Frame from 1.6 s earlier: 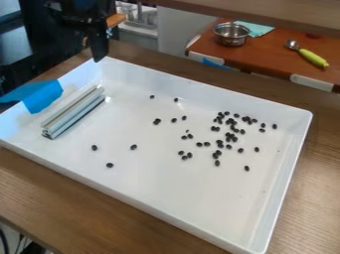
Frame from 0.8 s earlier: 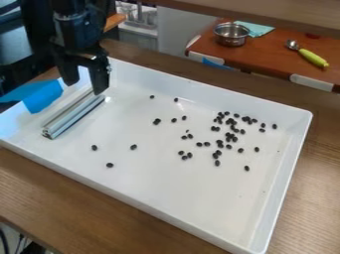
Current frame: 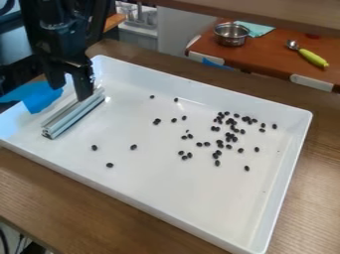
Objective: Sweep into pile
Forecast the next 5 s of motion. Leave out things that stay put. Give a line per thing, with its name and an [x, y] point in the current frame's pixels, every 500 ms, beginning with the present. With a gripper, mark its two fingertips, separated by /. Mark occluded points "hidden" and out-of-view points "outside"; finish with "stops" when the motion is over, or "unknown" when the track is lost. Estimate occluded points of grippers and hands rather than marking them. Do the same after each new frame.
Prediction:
silver aluminum bar: [73, 112] [73, 112] [74, 113] [74, 118] [79, 124] [92, 130] [114, 136] [144, 144] [187, 151] [235, 157] [236, 144]
black beans: [215, 133] [215, 133] [215, 133] [215, 133] [215, 133] [215, 130] [216, 128] [218, 128] [225, 131] [236, 136] [247, 140]
black robot gripper: [58, 88]/[84, 99] [57, 100]/[83, 111] [58, 111]/[80, 121] [61, 119]/[75, 128] [67, 126]/[81, 135] [80, 131]/[96, 140] [103, 138]/[119, 145] [133, 147]/[150, 154] [175, 155]/[195, 161] [222, 165]/[244, 169] [222, 153]/[246, 158]

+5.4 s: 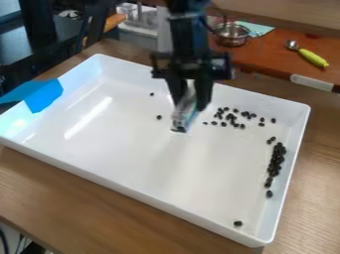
silver aluminum bar: [192, 98] [144, 79] [120, 84] [121, 94] [144, 104] [162, 111] [177, 117] [205, 128] [231, 137] [252, 143] [255, 140]
black beans: [248, 140] [248, 140] [248, 140] [248, 140] [248, 140] [248, 140] [250, 140] [252, 141] [259, 144] [267, 146] [270, 146]
black robot gripper: [178, 107]/[201, 110] [129, 83]/[149, 87] [106, 88]/[124, 92] [107, 97]/[124, 102] [132, 108]/[148, 112] [149, 115]/[166, 120] [163, 121]/[182, 126] [192, 133]/[212, 138] [219, 142]/[240, 146] [241, 148]/[263, 151] [243, 144]/[266, 148]

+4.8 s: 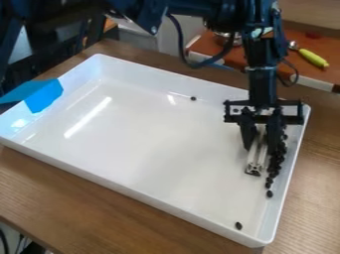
silver aluminum bar: [260, 146] [247, 130] [192, 94] [142, 64] [154, 80] [166, 97] [178, 113] [183, 117] [203, 117] [222, 117] [242, 117]
black beans: [269, 146] [270, 146] [270, 146] [270, 146] [270, 146] [270, 146] [270, 146] [271, 147] [274, 147] [276, 147] [279, 147]
black robot gripper: [249, 150]/[271, 154] [234, 136]/[257, 140] [178, 99]/[200, 103] [128, 68]/[148, 71] [140, 85]/[160, 88] [153, 101]/[172, 105] [165, 117]/[184, 121] [170, 122]/[189, 126] [190, 123]/[210, 126] [210, 123]/[231, 126] [230, 124]/[252, 126]

